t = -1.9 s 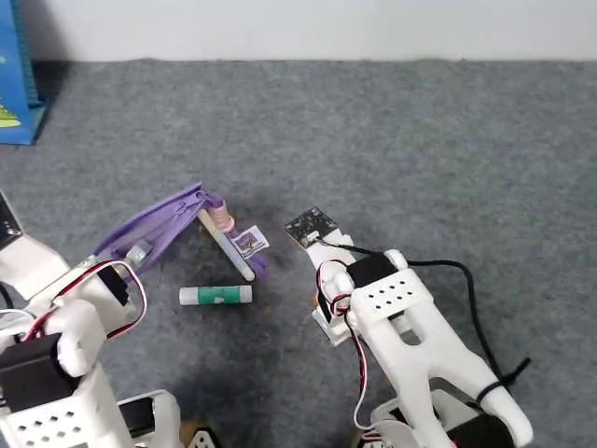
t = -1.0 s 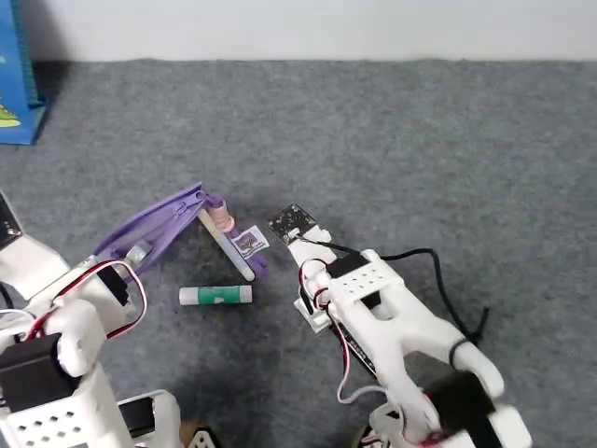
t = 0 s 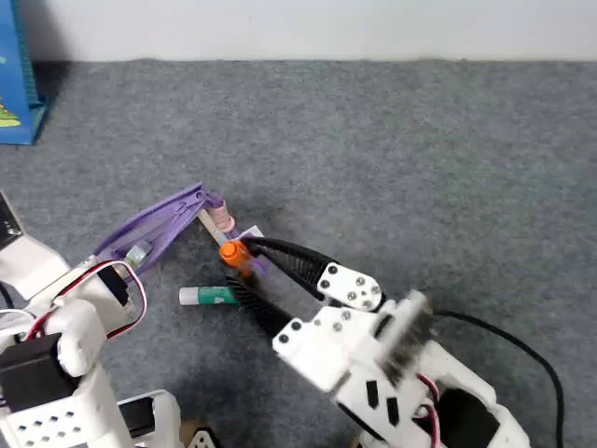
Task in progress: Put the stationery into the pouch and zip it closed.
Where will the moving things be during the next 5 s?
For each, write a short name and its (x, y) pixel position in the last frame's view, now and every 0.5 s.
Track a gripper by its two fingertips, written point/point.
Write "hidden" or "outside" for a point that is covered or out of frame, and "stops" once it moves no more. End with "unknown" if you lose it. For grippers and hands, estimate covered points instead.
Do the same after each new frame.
purple mesh zipper pouch: (149, 233) (149, 233) (149, 233) (149, 233) (128, 239) (108, 245) (87, 250) (87, 250) (87, 250) (86, 251) (95, 248)
black marker with orange cap: (245, 270) (201, 235) (161, 255) (121, 274) (99, 278) (76, 282) (54, 286) (56, 284) (56, 284) (57, 286) (67, 283)
cream and pale blue pen: (225, 243) (225, 243) (225, 243) (225, 243) (220, 239) (215, 235) (211, 231) (249, 237) (292, 273) hidden hidden
left gripper: (104, 264)/(112, 268) (104, 264)/(112, 268) (104, 264)/(112, 268) (104, 264)/(112, 268) (83, 269)/(90, 273) (61, 275)/(68, 277) (39, 280)/(47, 282) (39, 280)/(47, 282) (39, 280)/(47, 282) (40, 282)/(47, 284) (49, 279)/(56, 281)
right gripper: (227, 276)/(243, 240) (181, 234)/(204, 204) (154, 247)/(185, 205) (127, 260)/(166, 205) (158, 260)/(188, 221) (190, 260)/(211, 236) (221, 260)/(233, 252) (256, 259)/(268, 250) (300, 292)/(312, 283) (277, 279)/(289, 270) (269, 265)/(282, 256)

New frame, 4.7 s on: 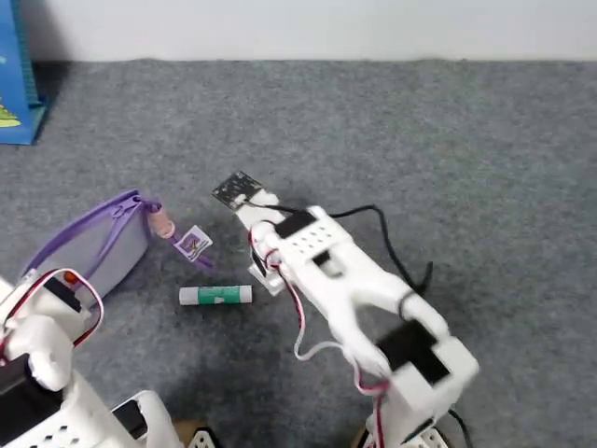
purple mesh zipper pouch: (86, 251) (100, 245) (136, 237) (181, 231) (183, 231) (183, 231) (183, 231) (181, 232) (160, 231) stops
black marker with orange cap: (57, 287) (74, 280) (114, 267) (162, 254) (163, 254) (164, 253) (178, 243) (184, 239) hidden hidden hidden
cream and pale blue pen: hidden hidden (311, 293) (283, 274) (245, 256) (200, 210) (188, 218) (182, 243) (162, 242) stops
left gripper: (40, 283)/(48, 285) (55, 276)/(62, 278) (88, 267)/(96, 271) (129, 261)/(137, 264) (131, 260)/(138, 264) (131, 260)/(138, 264) (131, 260)/(138, 264) (131, 260)/(138, 264) (110, 262)/(118, 266) stops
right gripper: (261, 269)/(273, 259) (274, 262)/(287, 253) (278, 260)/(293, 248) (258, 261)/(278, 245) (236, 235)/(265, 212) (195, 187)/(225, 166) (181, 200)/(201, 181) (201, 248)/(247, 198) (236, 307)/(260, 285) (227, 323)/(250, 290) (228, 314)/(246, 285)

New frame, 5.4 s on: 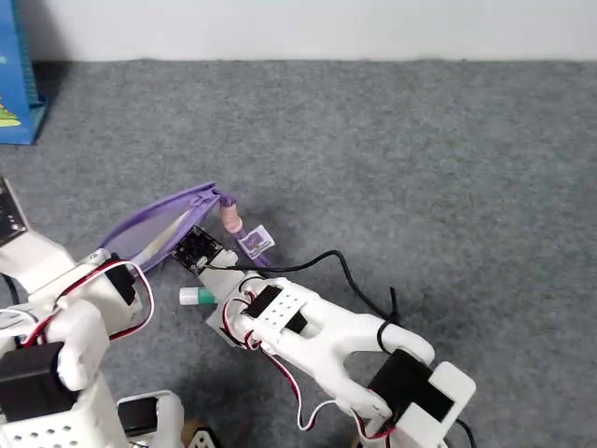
purple mesh zipper pouch: (158, 228) (158, 229) (158, 229) (158, 229) (158, 229) (158, 229) (158, 229) (185, 236) (183, 233) (187, 227) (186, 228)
cream and pale blue pen: (160, 239) (160, 240) (160, 240) (160, 240) (160, 240) (160, 240) (160, 240) (183, 247) stops
green and white glue stick: (215, 295) (222, 311) (284, 318) hidden hidden hidden (271, 272) (221, 202) (187, 189) (176, 203) (171, 224)
left gripper: (108, 261)/(116, 265) (108, 261)/(116, 265) (108, 261)/(116, 265) (108, 261)/(116, 265) (108, 261)/(116, 265) (108, 261)/(116, 265) (108, 261)/(116, 265) (130, 259)/(137, 262) stops
right gripper: (231, 306)/(239, 286) (237, 326)/(244, 307) (298, 334)/(305, 315) (301, 330)/(313, 313) (287, 313)/(302, 298) (273, 294)/(291, 279) (259, 275)/(279, 260) (204, 209)/(233, 184) (171, 195)/(199, 175) (162, 207)/(187, 190) (204, 209)/(233, 193)

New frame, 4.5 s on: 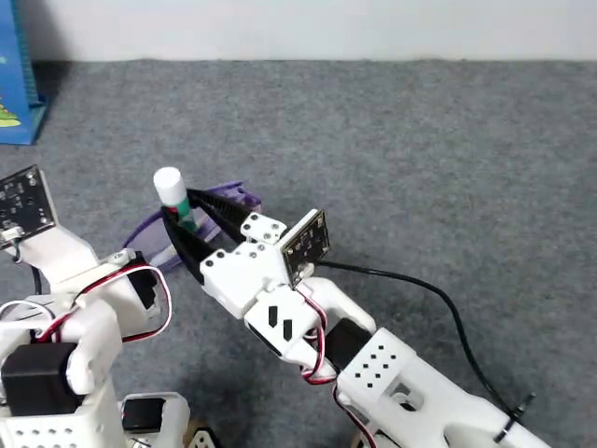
purple mesh zipper pouch: (187, 227) (186, 228) (186, 228) (185, 229) (185, 229) (186, 230) (190, 269) (193, 308) (190, 292) (185, 274) (181, 263)
black marker with orange cap: hidden hidden hidden hidden hidden hidden hidden hidden (201, 288) (204, 274) hidden
cream and pale blue pen: (184, 243) (184, 243) (185, 244) (185, 245) (185, 245) (186, 245) (194, 264) (201, 282) hidden (200, 269) hidden
green and white glue stick: (176, 203) (171, 224) (165, 245) (161, 258) (161, 258) (162, 258) hidden hidden hidden (182, 273) (179, 269)
left gripper: (130, 259)/(137, 262) (130, 259)/(137, 262) (130, 259)/(137, 262) (130, 259)/(137, 262) (130, 259)/(137, 262) (130, 259)/(137, 262) (140, 232)/(181, 227) (181, 199)/(254, 193) (167, 216)/(243, 215) (139, 251)/(185, 251) (139, 265)/(163, 267)
right gripper: (162, 207)/(187, 190) (204, 209)/(233, 193) (245, 212)/(280, 195) (265, 212)/(299, 197) (255, 209)/(278, 199) (256, 214)/(273, 206) (259, 265)/(276, 252) (258, 311)/(275, 296) (263, 291)/(280, 276) (258, 253)/(276, 241) (250, 232)/(268, 219)

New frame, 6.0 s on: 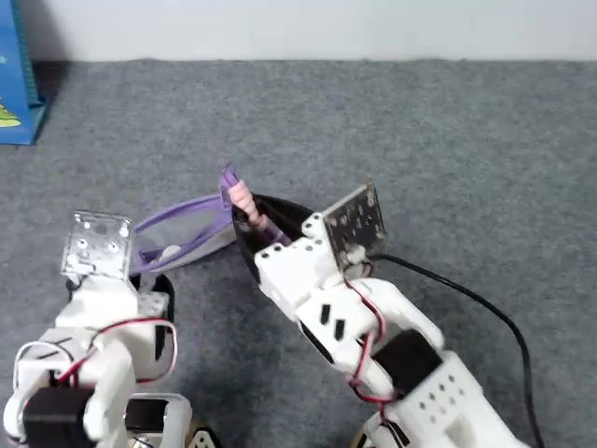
purple mesh zipper pouch: (177, 236) (190, 205) (246, 196) (306, 241) (308, 234) (311, 231) (314, 214) (316, 208) (318, 220) (316, 212) (302, 204)
cream and pale blue pen: hidden hidden (240, 192) (309, 244) (313, 241) (316, 240) hidden hidden hidden hidden hidden
green and white glue stick: (169, 256) hidden (228, 183) hidden hidden hidden hidden hidden hidden hidden hidden
left gripper: (139, 273)/(162, 273) (129, 218)/(150, 217) (195, 194)/(216, 195) (212, 217)/(243, 226) (222, 235)/(277, 267) (234, 239)/(303, 282) (252, 240)/(285, 261) (256, 240)/(285, 257) (259, 232)/(311, 270) (278, 229)/(308, 258) (272, 240)/(283, 247)
right gripper: (234, 207)/(252, 195) (253, 260)/(270, 247) (260, 290)/(277, 276) (292, 282)/(309, 267) (300, 271)/(318, 258) (305, 266)/(324, 253) (310, 267)/(329, 255) (314, 268)/(333, 256) (314, 269)/(334, 257) (316, 268)/(335, 256) (330, 255)/(347, 245)

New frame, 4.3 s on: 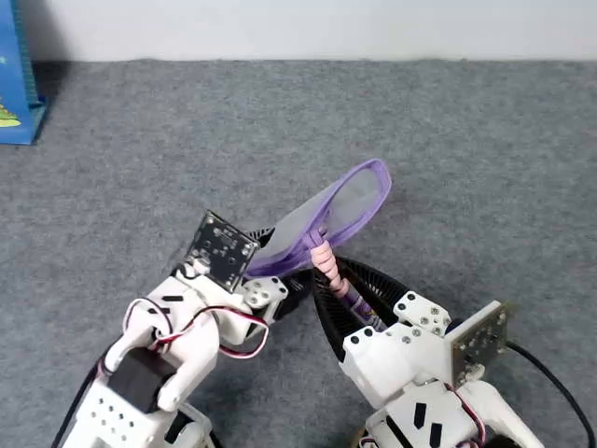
purple mesh zipper pouch: (319, 220) (310, 200) (281, 230) (273, 241) stops
left gripper: (278, 228)/(318, 268) (279, 232)/(294, 244) (251, 264)/(265, 270) (243, 274)/(257, 281) stops
right gripper: (314, 269)/(334, 257) (317, 268)/(337, 256) (364, 217)/(376, 213) (362, 225)/(373, 221) (335, 248)/(348, 240) (302, 268)/(317, 256) (269, 289)/(286, 273) (267, 291)/(286, 273) (273, 289)/(293, 269) (274, 289)/(295, 268) (267, 298)/(290, 270)

